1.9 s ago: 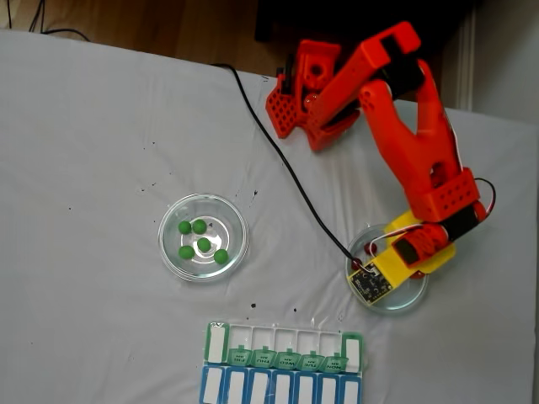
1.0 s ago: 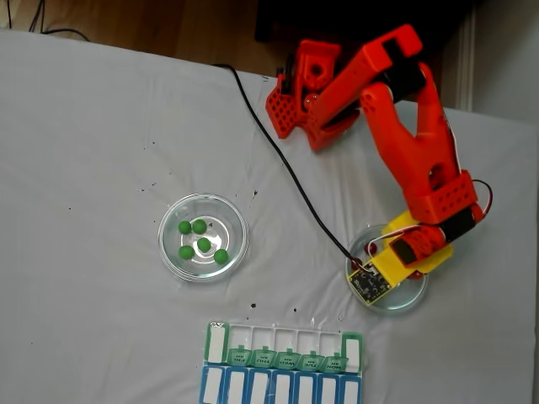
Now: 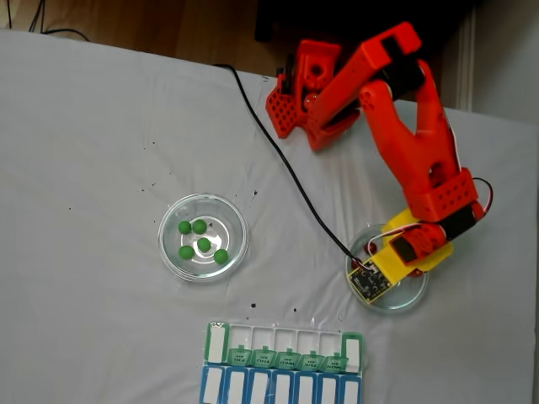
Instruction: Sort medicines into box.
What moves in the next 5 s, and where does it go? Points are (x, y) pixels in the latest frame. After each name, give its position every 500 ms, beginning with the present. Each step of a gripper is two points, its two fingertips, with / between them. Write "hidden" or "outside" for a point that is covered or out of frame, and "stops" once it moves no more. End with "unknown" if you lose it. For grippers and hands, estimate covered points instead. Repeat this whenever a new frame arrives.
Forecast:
round red pill: (356, 264) (356, 264) (358, 260) (360, 255) stops
robot gripper: (370, 273)/(363, 256) (370, 272)/(363, 256) (372, 272)/(365, 257) (375, 273)/(368, 258) (378, 272)/(372, 258) (379, 272)/(373, 258) (379, 271)/(374, 258) (380, 271)/(374, 258) (381, 271)/(375, 258) (378, 272)/(372, 259) (376, 273)/(371, 260)

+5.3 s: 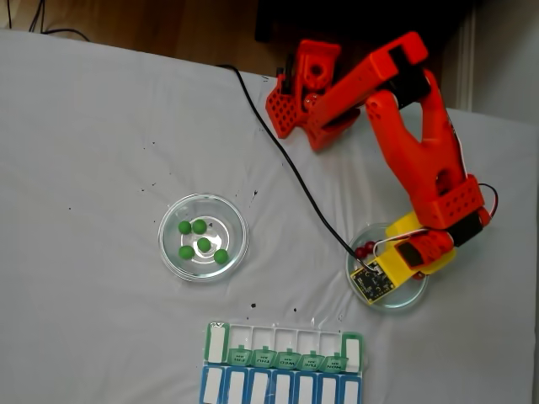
robot gripper: (376, 273)/(371, 260) (381, 272)/(375, 259) (382, 280)/(376, 268) (382, 290)/(377, 277) (373, 301)/(369, 288) (352, 318)/(350, 304) (329, 335)/(328, 322) (328, 347)/(327, 333) (329, 346)/(328, 332) stops

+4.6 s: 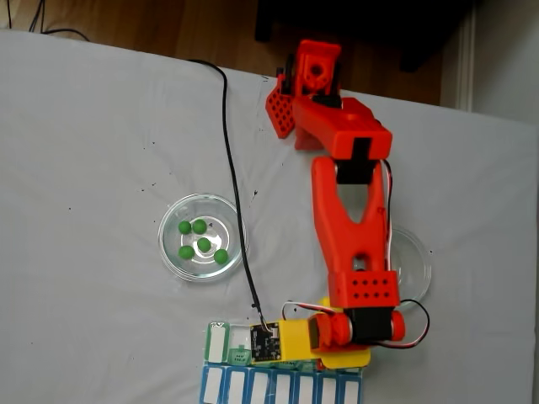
robot gripper: (328, 344)/(328, 331) (329, 345)/(328, 329) (330, 345)/(329, 326) (337, 340)/(335, 320) (351, 327)/(348, 307) (360, 311)/(355, 291) (369, 294)/(363, 275) (372, 282)/(365, 263) (371, 283)/(363, 263) stops

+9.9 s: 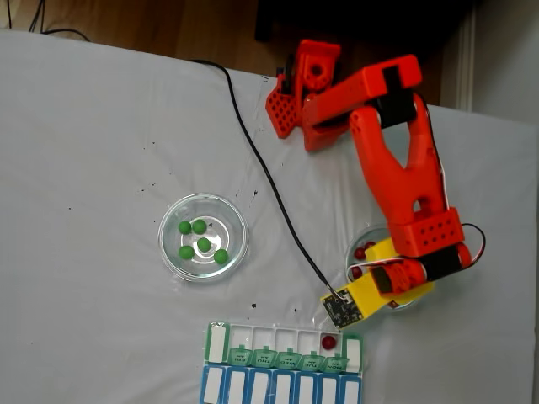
robot gripper: (375, 288)/(370, 275) (375, 285)/(371, 272) (361, 298)/(358, 284) (337, 322)/(335, 308) (325, 333)/(325, 319) (317, 340)/(316, 327) (312, 345)/(311, 331) (312, 345)/(311, 329) (317, 338)/(316, 320) (331, 322)/(329, 303) (362, 292)/(356, 273)

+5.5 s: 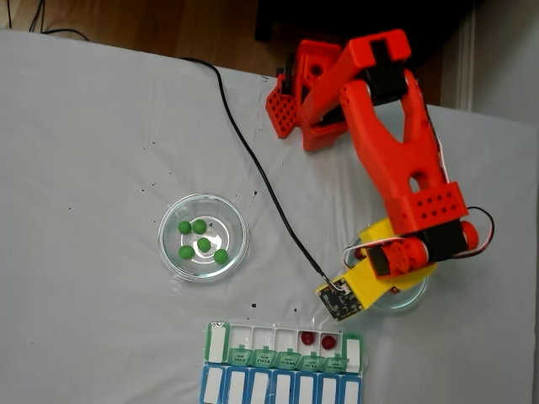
robot gripper: (369, 281)/(361, 263) (365, 281)/(358, 264) (362, 280)/(355, 263) (359, 277)/(353, 261) (359, 275)/(352, 258) (359, 273)/(353, 256) stops

